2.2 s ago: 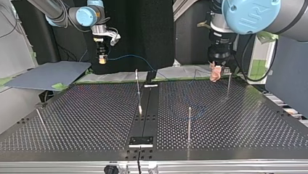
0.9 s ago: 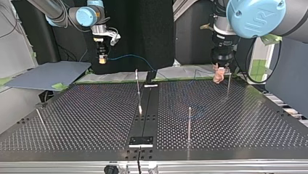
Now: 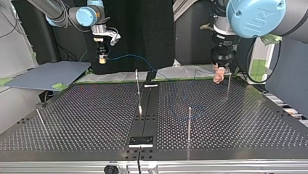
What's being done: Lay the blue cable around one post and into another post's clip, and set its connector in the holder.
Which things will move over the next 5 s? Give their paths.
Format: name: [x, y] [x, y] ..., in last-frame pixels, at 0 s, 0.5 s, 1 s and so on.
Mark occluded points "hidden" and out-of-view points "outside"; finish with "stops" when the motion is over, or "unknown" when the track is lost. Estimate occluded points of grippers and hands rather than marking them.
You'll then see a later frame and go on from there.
robot's left gripper: [218, 68] [218, 68] [205, 68] [188, 59] [174, 44] [166, 23] [157, 19] [147, 37] [145, 42] [144, 46] [139, 49]

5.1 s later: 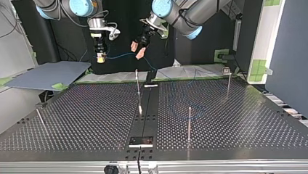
robot's left gripper: [138, 50] [138, 51] [135, 52] [138, 59] [140, 61] [143, 63] [146, 64] [146, 65] [148, 63] [152, 65] [152, 69]
robot's right gripper: [102, 59] [102, 59] [102, 59] [103, 59] [103, 59] [102, 59] [102, 58] [103, 59] [107, 58] [102, 63] [99, 65]

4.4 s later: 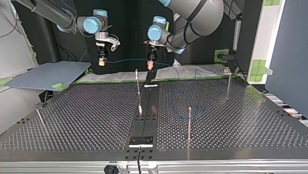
blue cable: [176, 88] [176, 89] [175, 90] [174, 90] [171, 90] stops
robot's left gripper: [151, 64] [152, 69] [151, 71] [150, 70] [147, 72] [148, 75] [149, 75] [147, 76] stops
robot's right gripper: [103, 62] [99, 64] [97, 66] [94, 67] [93, 68] [92, 69] [92, 70] [92, 70] [92, 71] [92, 71] [91, 73]

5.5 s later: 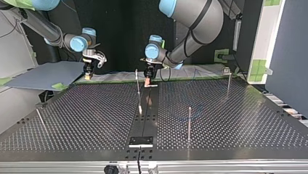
robot's left gripper: [147, 81] [147, 79] [148, 78] [145, 72] [144, 72] [142, 67] [137, 68] stops

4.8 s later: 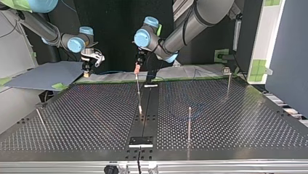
robot's left gripper: [138, 67] [138, 66] [139, 66] [139, 67] [139, 67] [142, 65] [150, 61] [167, 59] [175, 79] [195, 83] [200, 88]

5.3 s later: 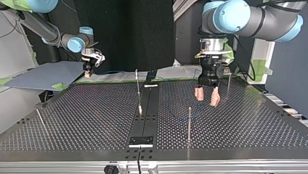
blue cable: [168, 92] [168, 92] [168, 92] [168, 92] [168, 92] [168, 92] [168, 92] [167, 92] [162, 93] [159, 94] [157, 95]
robot's left gripper: [207, 94] [208, 89] [201, 91] [199, 101] [204, 109] [202, 111] [208, 119] [209, 119] [208, 118] stops
robot's right gripper: [89, 74] [89, 74] [89, 74] [89, 74] [89, 74] [89, 74] [89, 74] [86, 73] [76, 75] [69, 80] [56, 94]

